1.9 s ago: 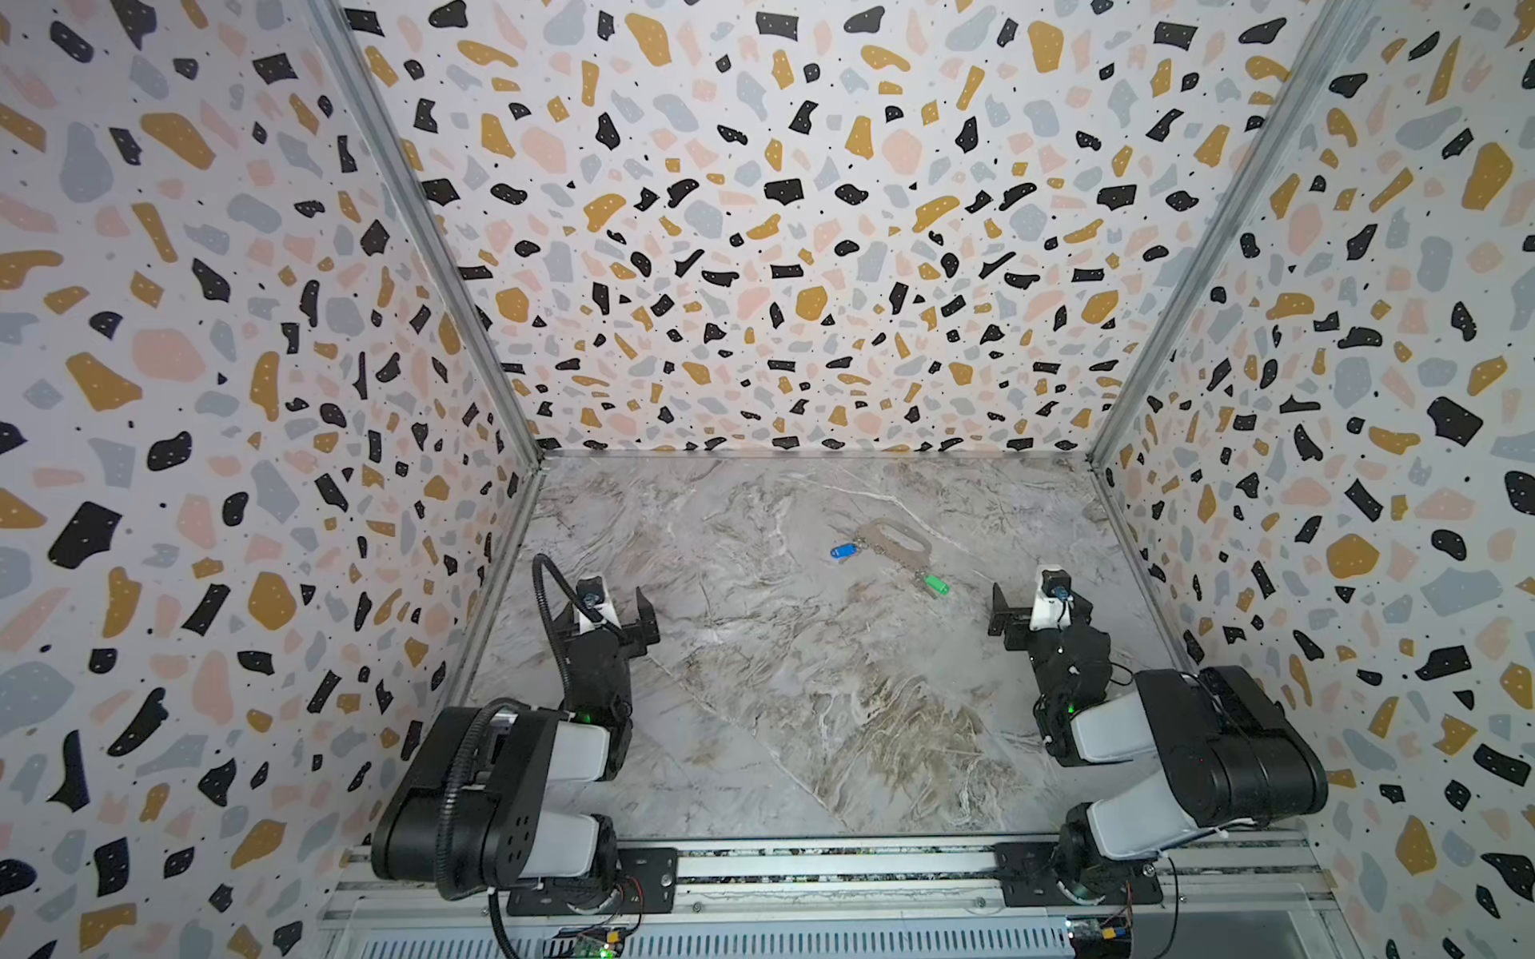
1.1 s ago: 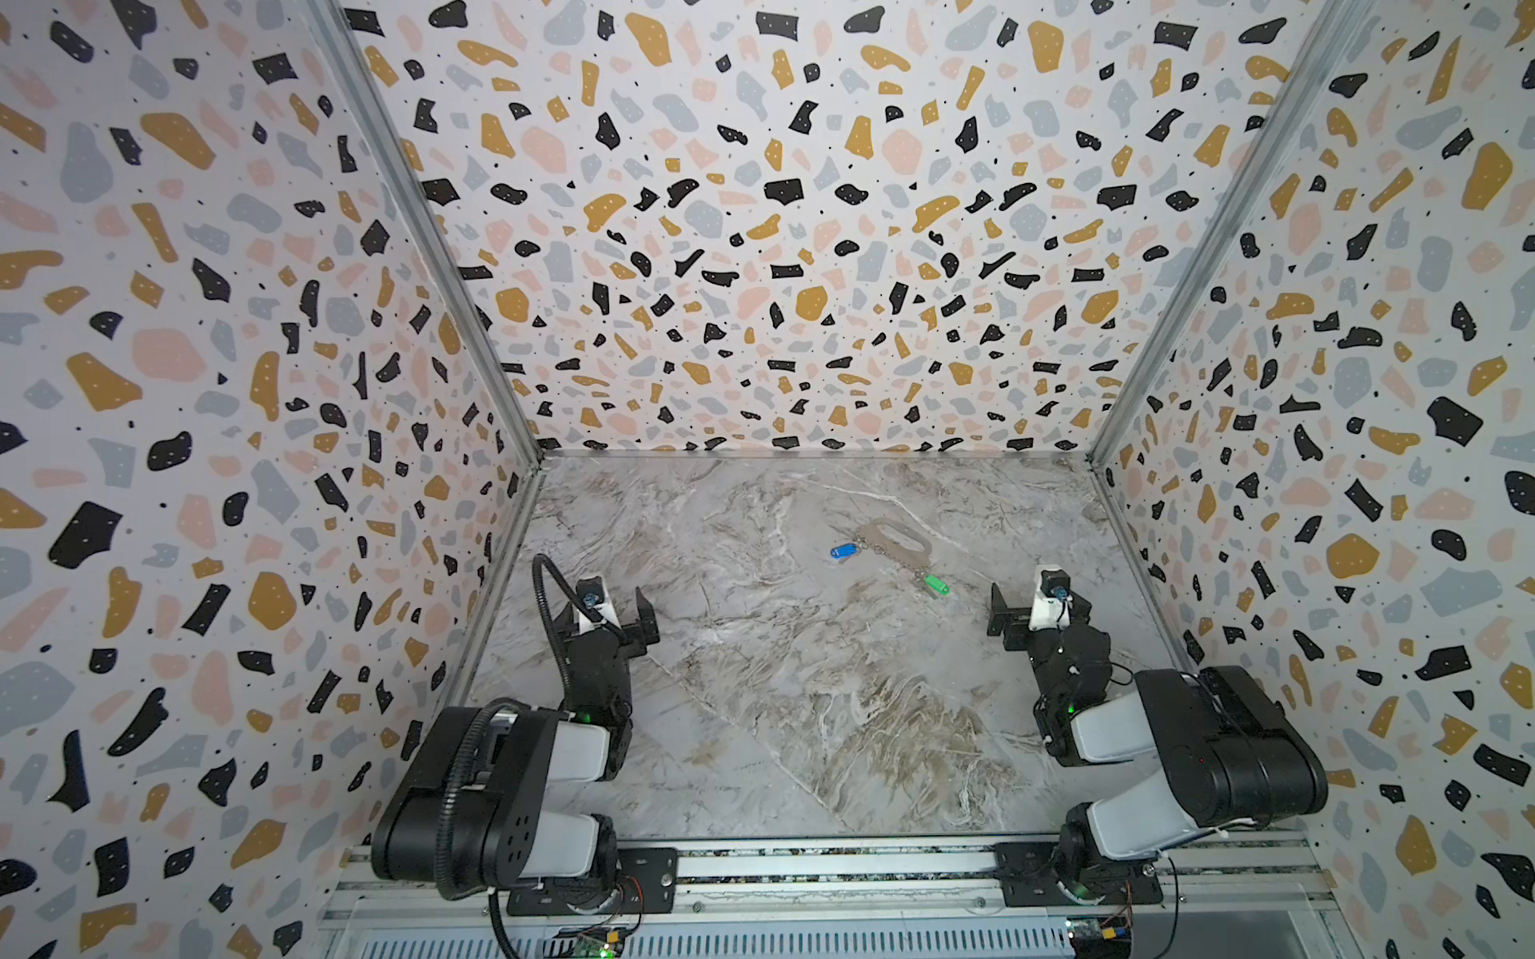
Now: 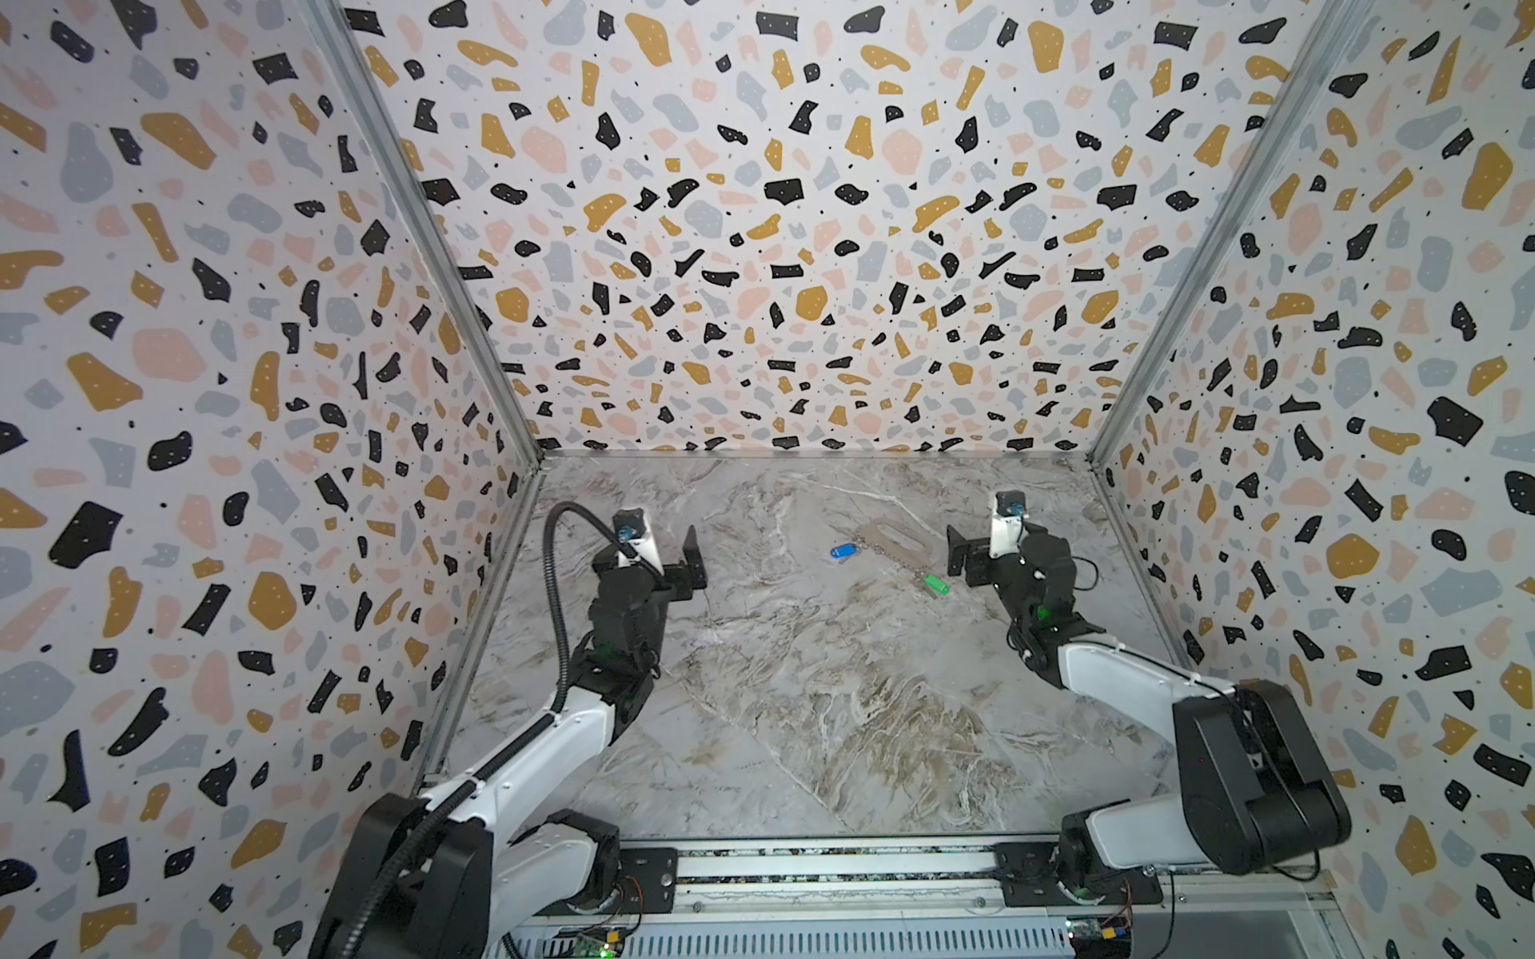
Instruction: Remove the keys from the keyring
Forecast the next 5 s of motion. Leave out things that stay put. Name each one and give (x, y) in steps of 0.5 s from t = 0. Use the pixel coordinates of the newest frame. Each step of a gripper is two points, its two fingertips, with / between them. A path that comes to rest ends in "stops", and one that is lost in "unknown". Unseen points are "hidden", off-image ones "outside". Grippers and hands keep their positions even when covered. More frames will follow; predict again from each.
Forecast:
key with green tag: (935, 585) (935, 585) hidden hidden (895, 587) (895, 587) hidden (875, 585) stops
robot's left gripper: (628, 536)/(690, 531) (745, 539)/(793, 548) (754, 544)/(801, 553) (757, 538)/(804, 548) (756, 538)/(803, 548) (768, 537)/(813, 548) (771, 536)/(816, 550) (767, 528)/(810, 543) (756, 521)/(801, 535) stops
robot's right gripper: (950, 525)/(1007, 519) (902, 531)/(946, 529) (905, 563)/(941, 563) (880, 588)/(915, 587) (883, 580)/(919, 580) (888, 560)/(923, 560) (869, 576)/(902, 576) (891, 554)/(919, 534) (913, 570)/(917, 550) (899, 578)/(900, 565) (900, 571)/(901, 564)

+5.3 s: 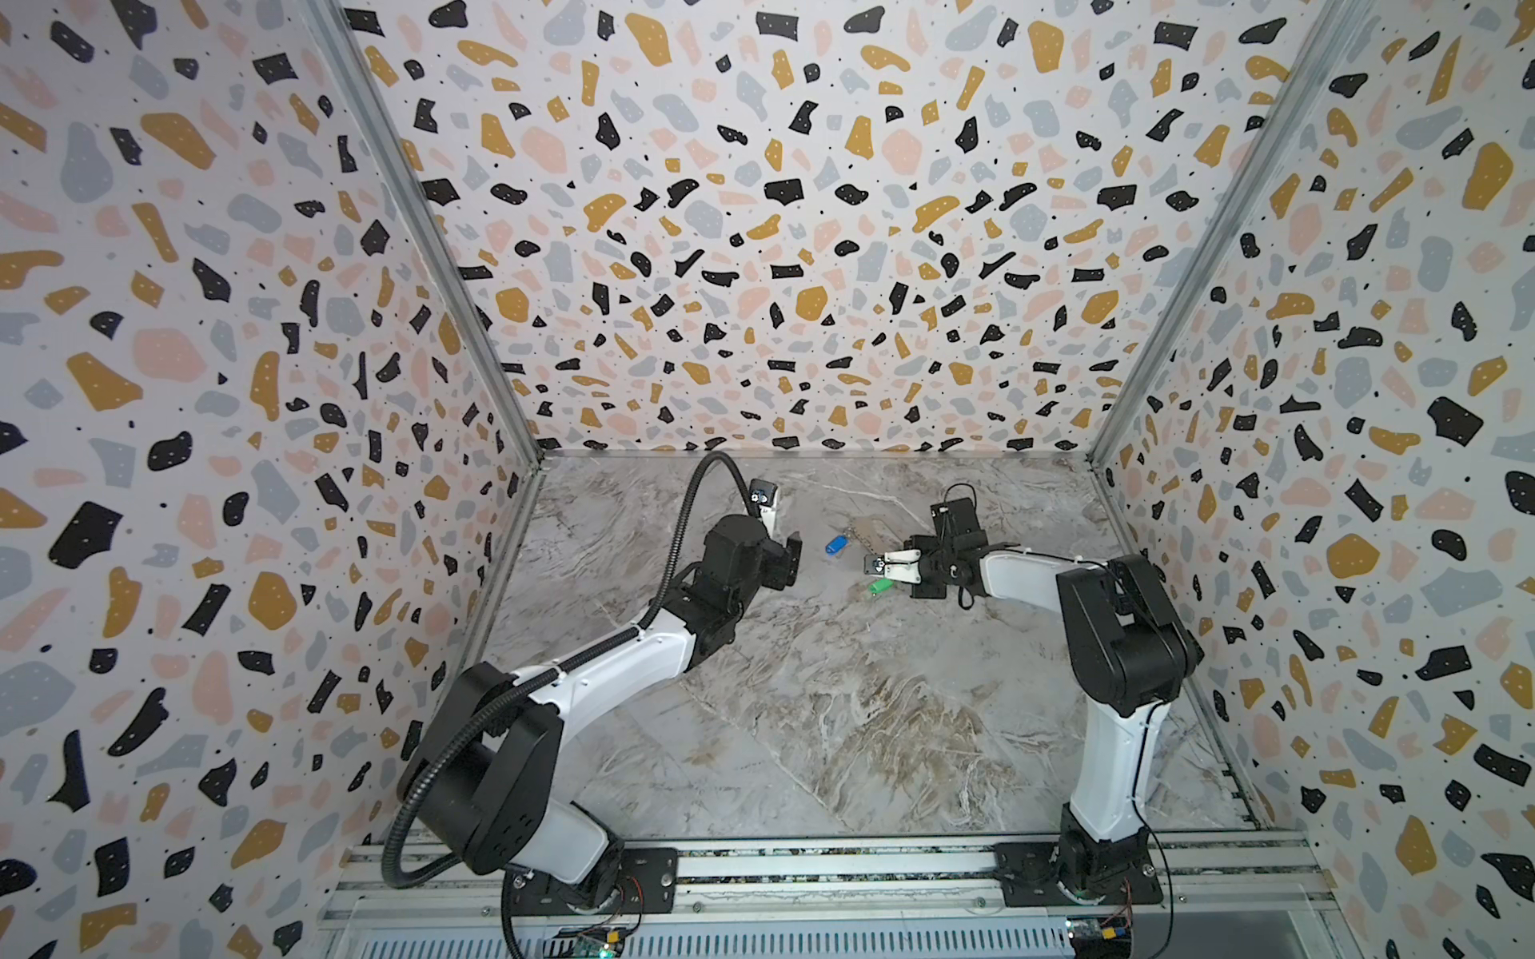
flat metal keyring plate: (880, 547) (880, 547) (868, 551) (872, 561) stops
key with blue tag: (837, 547) (837, 547) (862, 583) hidden hidden hidden hidden (861, 607) (863, 604) hidden hidden
key with green tag: (880, 585) (880, 585) (865, 550) stops
robot's left gripper: (747, 522)/(793, 535) (748, 522)/(793, 536) (760, 505)/(802, 526) (798, 517)/(835, 545) (835, 519)/(863, 545) (852, 536)/(871, 559) (866, 545)/(875, 559) (868, 552)/(878, 568) (869, 551)/(877, 564) (872, 548)/(873, 549) (864, 547)/(865, 548)
robot's right gripper: (898, 568)/(898, 562) (894, 566)/(894, 566) (886, 519)/(886, 519) (883, 520)/(883, 519) (876, 531)/(876, 531) stops

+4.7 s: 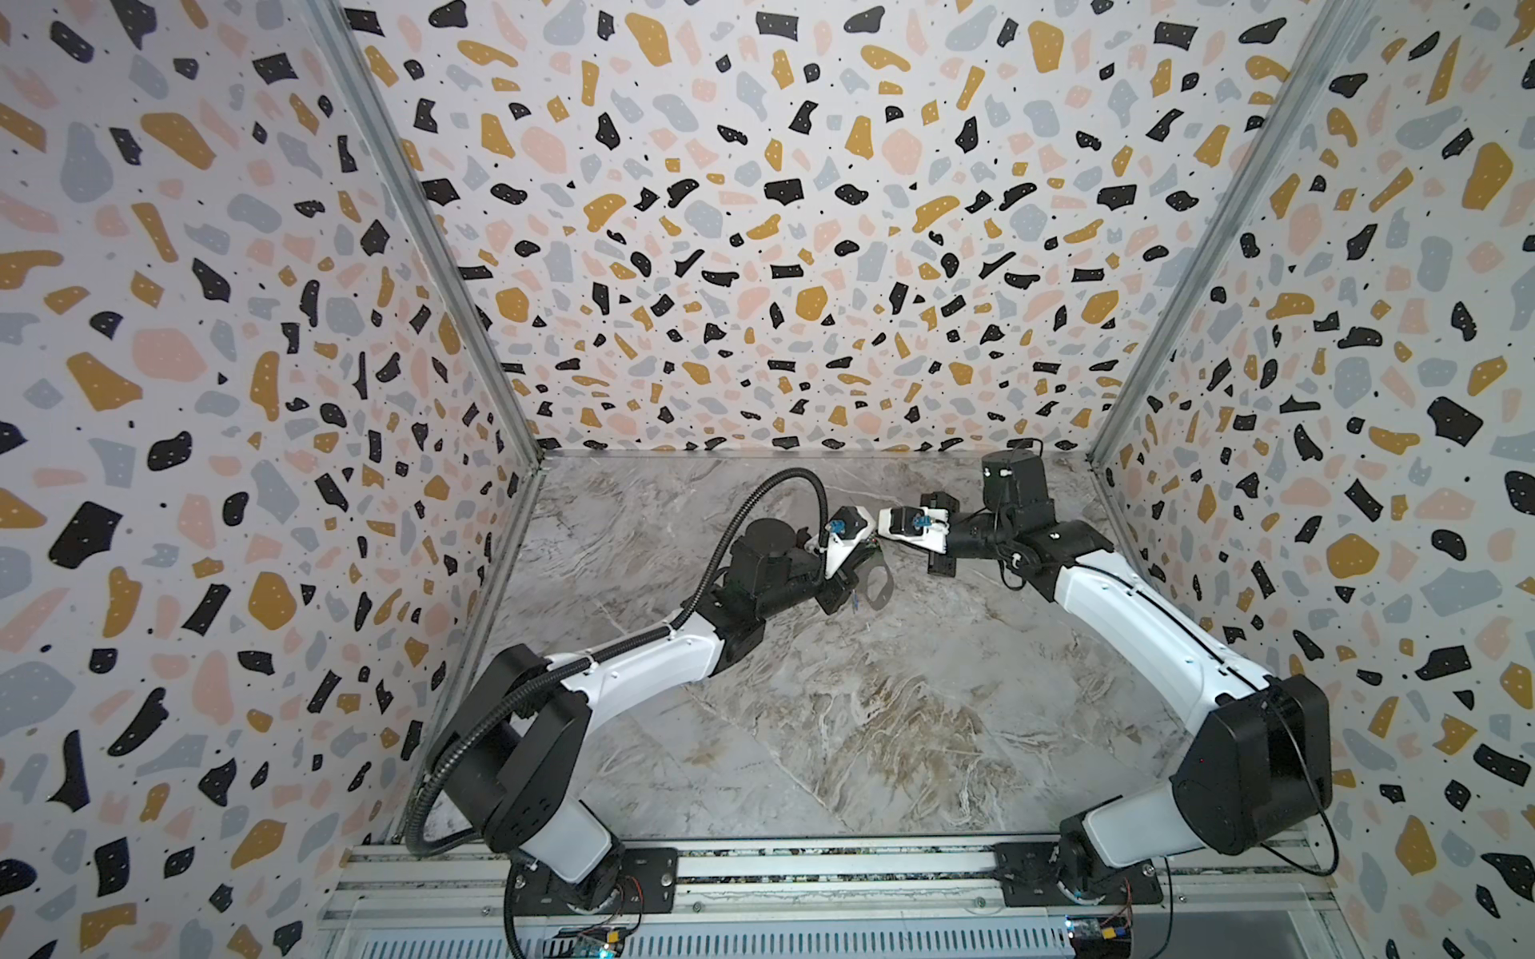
flat metal keyring plate: (875, 575) (868, 568) (873, 568) (873, 564) (870, 563) (866, 559) (863, 550) (854, 547) (875, 579) stops
key with blue tag: hidden hidden (873, 592) hidden hidden hidden (855, 571) (830, 580) (884, 631) (900, 625) (891, 619)
robot's left gripper: (871, 549)/(872, 550) (862, 545)/(862, 546) (861, 543)/(862, 544) (870, 537)/(871, 538) (866, 533)/(866, 534) (861, 533)/(862, 534) (859, 519)/(860, 520) (838, 520)/(838, 521) (873, 548)/(874, 549) stops
robot's right gripper: (880, 530)/(880, 530) (883, 532)/(883, 531) (884, 533)/(884, 533) (884, 526)/(884, 526) (876, 525)/(876, 525) (875, 523)/(876, 523) (877, 512)/(877, 512) (881, 523)/(881, 523) (885, 561)/(894, 541) (900, 557)/(912, 530) (900, 566)/(908, 543)

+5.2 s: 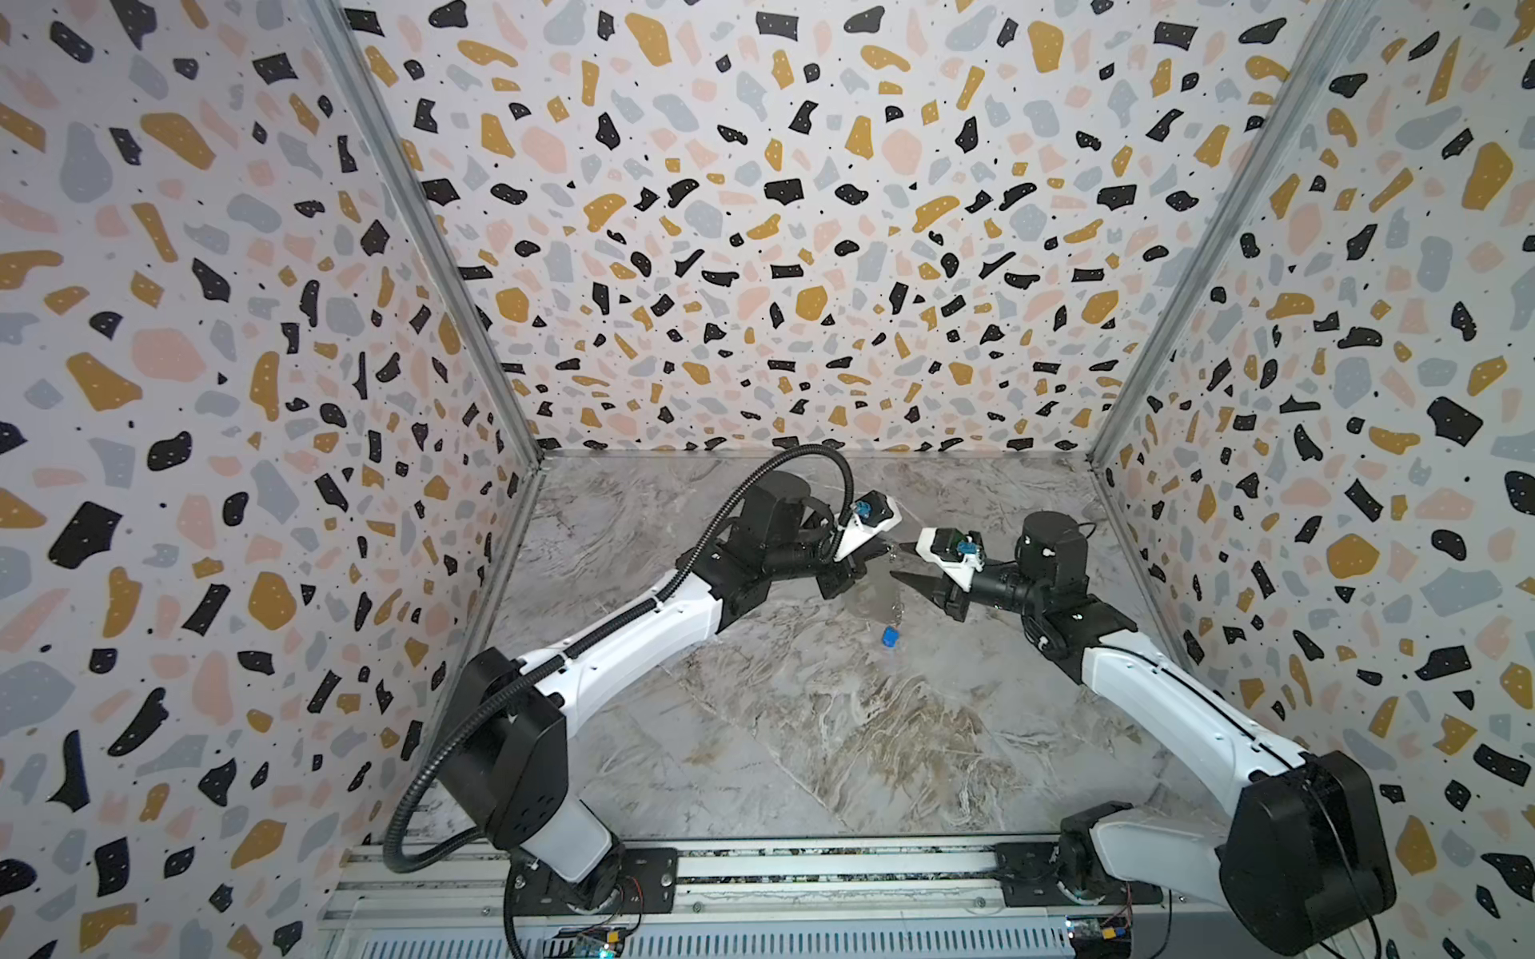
flat metal keyring plate: (875, 590) (872, 570) (869, 552) (875, 552) (873, 546) (873, 547) (873, 549) (875, 549) stops
key with blue tag: (890, 635) (887, 601) (886, 571) (892, 590) (886, 567) (868, 571) hidden (881, 569) (887, 580) (904, 566) (908, 566)
robot's left gripper: (886, 546)/(886, 547) (883, 533)/(883, 534) (877, 510)/(878, 511) stops
robot's right gripper: (894, 570)/(902, 546) (894, 560)/(906, 534) (883, 543)/(895, 523) (880, 526)/(891, 511) (884, 518)/(891, 509) (887, 512)/(891, 509) (885, 516)/(891, 509) (888, 520)/(892, 515) (900, 514)/(900, 514) stops

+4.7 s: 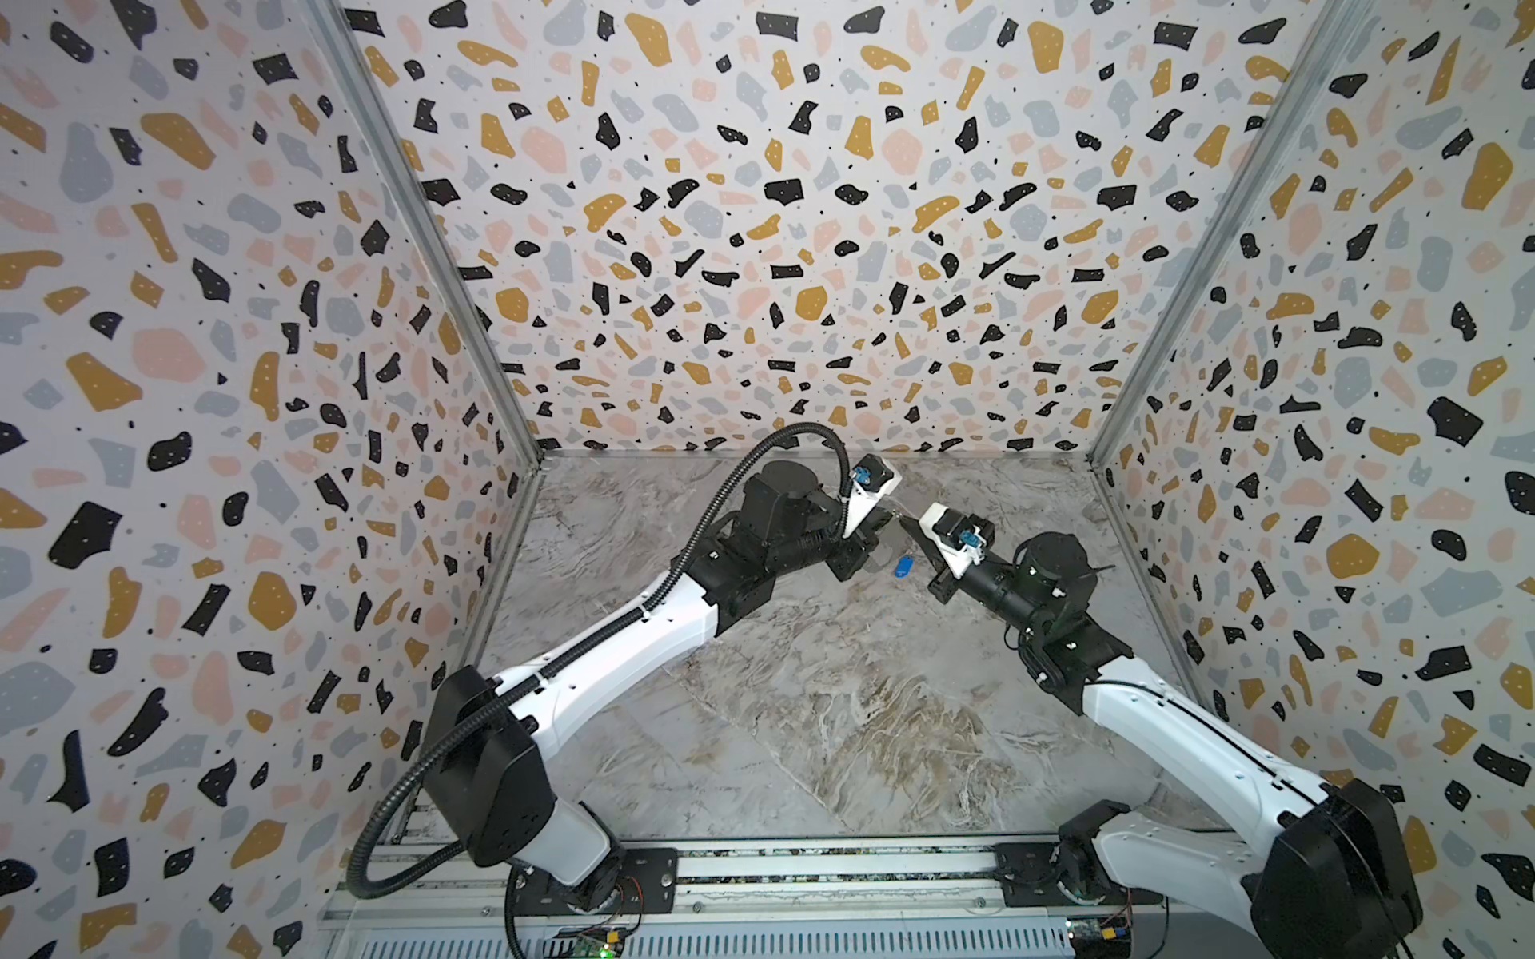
flat metal keyring plate: (887, 544) (886, 548) (882, 549) (883, 548) (895, 551) (900, 558) (889, 563) (879, 576) (874, 589) stops
key with blue tag: (904, 566) (909, 566) (891, 580) (895, 578) (915, 573) (920, 580) (911, 592) (899, 609) (876, 608) hidden (847, 609)
key with green tag: hidden (885, 530) hidden hidden hidden (885, 542) hidden hidden hidden hidden (861, 573)
robot's left gripper: (884, 513)/(885, 514) (889, 514)/(889, 515) (892, 508)/(893, 508) (895, 510)/(895, 511) (898, 523)/(898, 523) (892, 523)/(893, 524) (858, 507)/(872, 527) (854, 514)/(861, 530) (872, 543)/(874, 556) stops
robot's right gripper: (903, 518)/(903, 518) (904, 520)/(904, 520) (906, 515)/(906, 515) (904, 515)/(904, 514) (905, 514)/(905, 514) (901, 518)/(901, 518) (902, 522)/(902, 522) (897, 541)/(897, 541) (888, 554)/(888, 554) stops

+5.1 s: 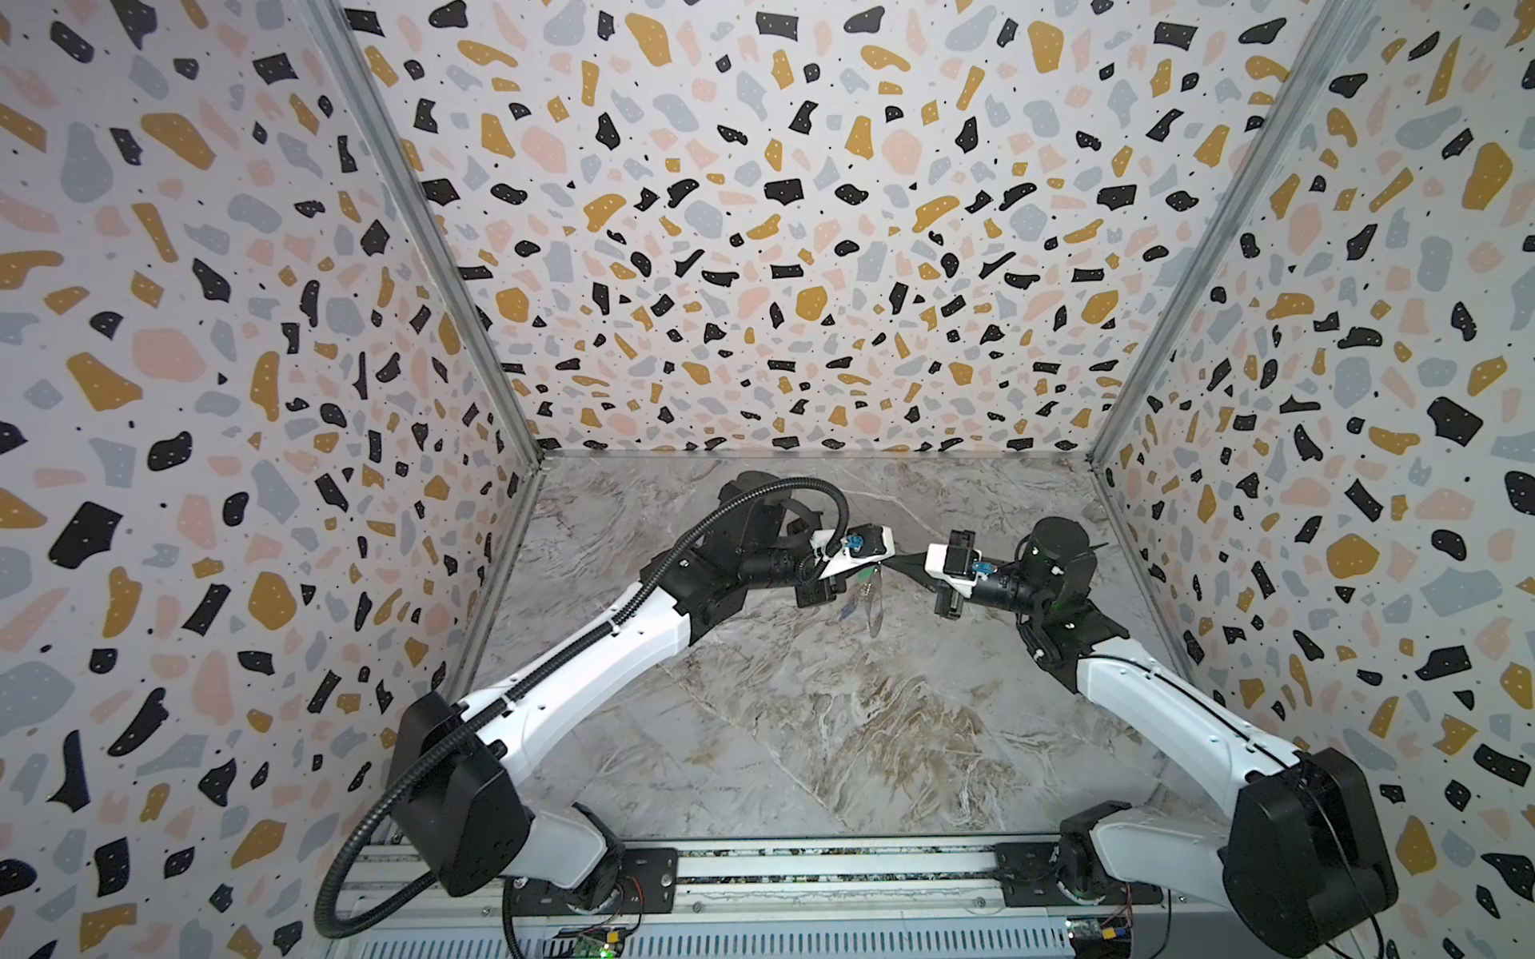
key with blue tag: (847, 609) hidden (863, 607) (869, 612) hidden (861, 616) (855, 618) (862, 611) (879, 619) (866, 611) hidden

